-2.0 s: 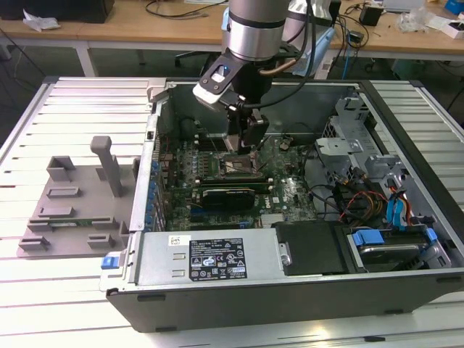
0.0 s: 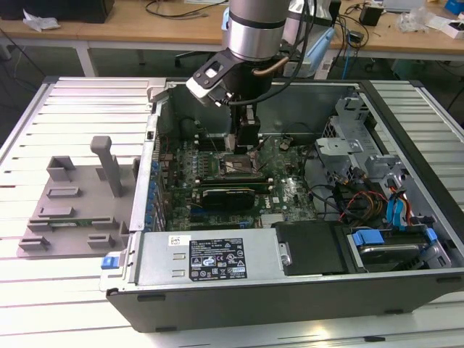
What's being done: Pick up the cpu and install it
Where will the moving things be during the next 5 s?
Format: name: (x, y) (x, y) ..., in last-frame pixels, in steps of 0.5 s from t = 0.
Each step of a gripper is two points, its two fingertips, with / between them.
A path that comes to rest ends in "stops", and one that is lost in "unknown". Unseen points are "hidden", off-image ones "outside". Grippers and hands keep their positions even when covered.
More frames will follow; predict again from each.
square silver CPU: (236, 142) (237, 143) (237, 143) (237, 144) (238, 144) (238, 146) (237, 148) (237, 150) (237, 151) (237, 153) (237, 155)
gripper: (239, 154)/(235, 138) (239, 154)/(236, 138) (239, 155)/(236, 139) (240, 155)/(237, 139) (240, 155)/(237, 139) (240, 156)/(237, 140) (240, 158)/(237, 142) (240, 161)/(236, 145) (239, 162)/(236, 146) (239, 163)/(236, 148) (238, 168)/(235, 153)

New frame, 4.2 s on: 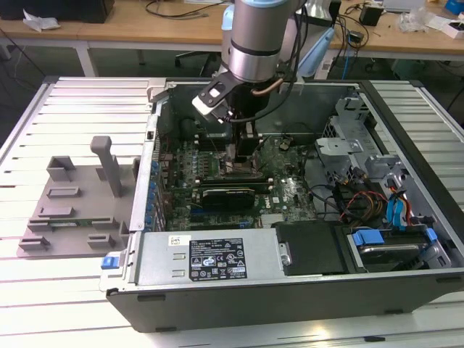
square silver CPU: (237, 152) (237, 154) (237, 156) (237, 158) (236, 160) stops
gripper: (239, 162)/(236, 147) (239, 165)/(236, 150) (238, 168)/(235, 153) (237, 170)/(234, 155) stops

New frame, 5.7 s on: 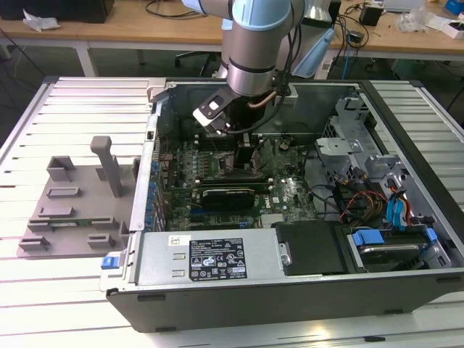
gripper: (237, 169)/(234, 152) (236, 166)/(235, 157) (235, 163)/(235, 163) (235, 164)/(235, 164) (239, 165)/(239, 164) (241, 163)/(241, 163) (241, 159)/(241, 159) (241, 158)/(241, 158) stops

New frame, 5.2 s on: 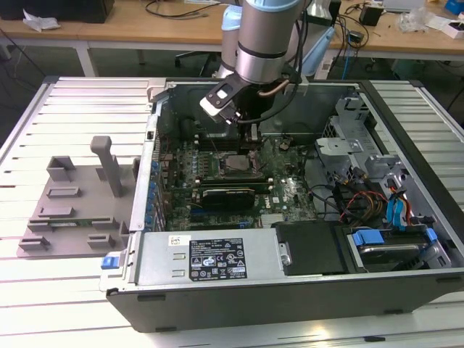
gripper: (242, 155)/(242, 154) (242, 152)/(242, 152) (243, 146)/(243, 146) (243, 142)/(243, 142) (244, 139)/(244, 138) (244, 135)/(244, 135) (244, 135)/(244, 135) (244, 135)/(244, 134) (244, 135)/(244, 134) (250, 135)/(250, 134) (260, 135)/(260, 134)

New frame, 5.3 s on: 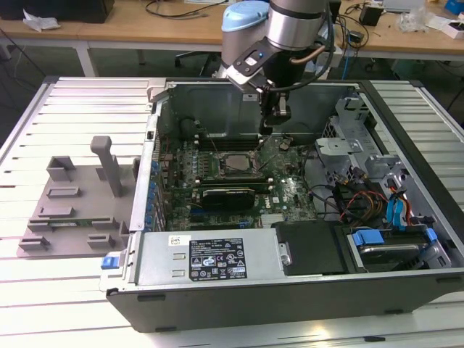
gripper: (263, 134)/(263, 134) (270, 134)/(270, 134) (277, 134)/(277, 134) (284, 134)/(284, 134) (288, 134)/(288, 134) (293, 134)/(293, 134) (298, 134)/(298, 134) (300, 135)/(300, 135) (300, 135)/(300, 135) (300, 137)/(300, 137) (299, 140)/(299, 140)

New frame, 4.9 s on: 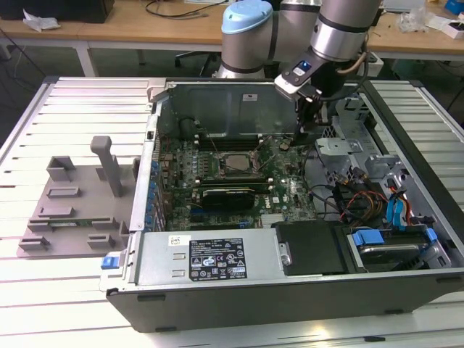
metal CPU socket retention frame: (265, 153) (265, 153) (265, 153) (265, 153) (265, 153) (265, 153) (265, 153) (264, 153) (260, 152) (257, 151) (255, 151)
gripper: (299, 139)/(299, 139) (298, 142)/(298, 142) (294, 143)/(294, 143) (292, 144)/(292, 143) (292, 144)/(292, 143) (292, 144)/(291, 144) (288, 144)/(288, 144) (284, 146)/(284, 146) (277, 147)/(277, 147) (270, 147)/(270, 147) (267, 147)/(267, 147)

